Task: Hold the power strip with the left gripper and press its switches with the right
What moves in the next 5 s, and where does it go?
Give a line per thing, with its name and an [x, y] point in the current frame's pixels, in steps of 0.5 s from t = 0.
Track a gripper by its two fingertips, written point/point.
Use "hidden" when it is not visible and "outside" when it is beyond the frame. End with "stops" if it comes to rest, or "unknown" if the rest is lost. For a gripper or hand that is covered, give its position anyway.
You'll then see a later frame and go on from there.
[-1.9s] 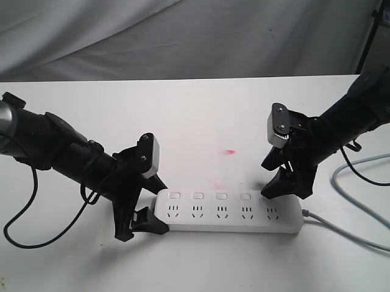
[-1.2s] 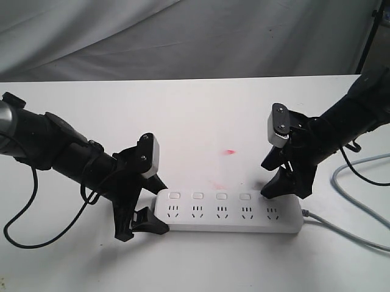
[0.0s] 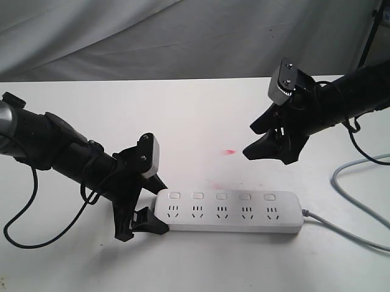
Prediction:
robot's right gripper: [240, 157]/[246, 134] [237, 148]/[237, 147] [233, 119]/[233, 119] outside outside outside outside outside outside outside outside

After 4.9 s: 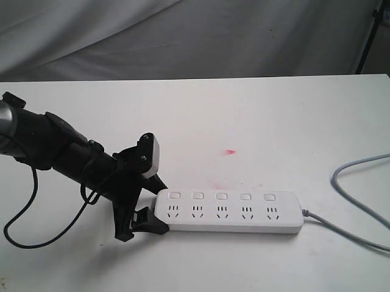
robot's left gripper: [172, 199]/[171, 233] [172, 199]/[171, 233] [172, 199]/[171, 233] [172, 199]/[171, 233] [172, 199]/[171, 233] [172, 199]/[172, 235] [173, 188]/[173, 236] [160, 136]/[162, 145] [145, 98]/[146, 98] [131, 77]/[131, 78] outside

